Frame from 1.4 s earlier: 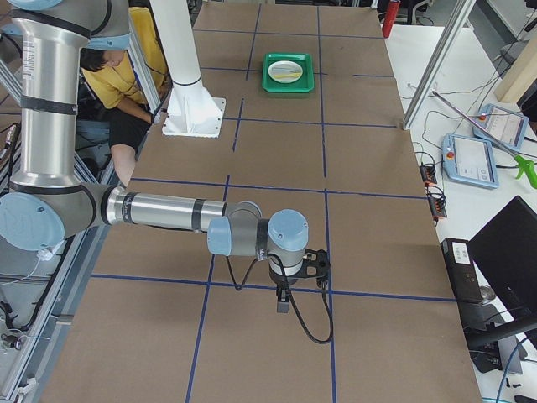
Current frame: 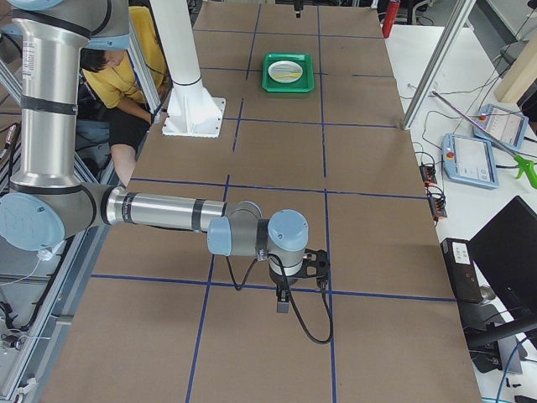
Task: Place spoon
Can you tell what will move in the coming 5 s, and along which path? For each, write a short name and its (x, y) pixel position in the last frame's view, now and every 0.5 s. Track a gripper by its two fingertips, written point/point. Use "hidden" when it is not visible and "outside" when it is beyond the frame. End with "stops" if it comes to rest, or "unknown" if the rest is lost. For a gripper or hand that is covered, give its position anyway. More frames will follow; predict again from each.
yellow spoon: (287, 76) (287, 76) (287, 76) (287, 76) (287, 76) (287, 75) (289, 74) (292, 78) (292, 82) (292, 86) (292, 86)
right gripper: (299, 18)/(299, 14) (295, 42)/(295, 38) (291, 66)/(291, 62) (289, 75)/(289, 71) (288, 77)/(288, 73) (287, 77)/(287, 74) (288, 76)/(288, 73) (291, 79)/(291, 77) (292, 77)/(292, 74) (292, 74)/(292, 71) outside

